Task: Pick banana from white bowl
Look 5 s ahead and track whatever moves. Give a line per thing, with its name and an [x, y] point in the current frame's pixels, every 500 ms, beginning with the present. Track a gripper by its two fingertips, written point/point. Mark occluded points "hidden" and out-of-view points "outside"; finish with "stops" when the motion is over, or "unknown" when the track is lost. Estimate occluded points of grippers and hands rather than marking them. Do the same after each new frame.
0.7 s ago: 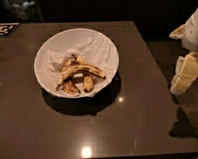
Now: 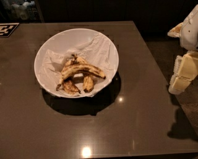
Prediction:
robot gripper: [173, 92]/[168, 34] [157, 96]/[143, 33] [143, 95]/[128, 32] [130, 92]/[117, 32] [117, 89]/[106, 32] [115, 87]/[105, 31] [104, 84]/[95, 35] [92, 79]/[84, 41] [87, 77]/[80, 47] [84, 76]/[78, 52] [86, 78]/[80, 57]

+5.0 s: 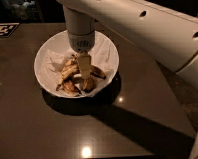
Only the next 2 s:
spotted ripe banana: [80, 70] [81, 70] [82, 71] [90, 69] [98, 67]
robot gripper: [86, 78]/[80, 57] [86, 76]/[82, 60] [87, 75]/[84, 63] [96, 74]/[92, 61] [105, 73]/[101, 59]

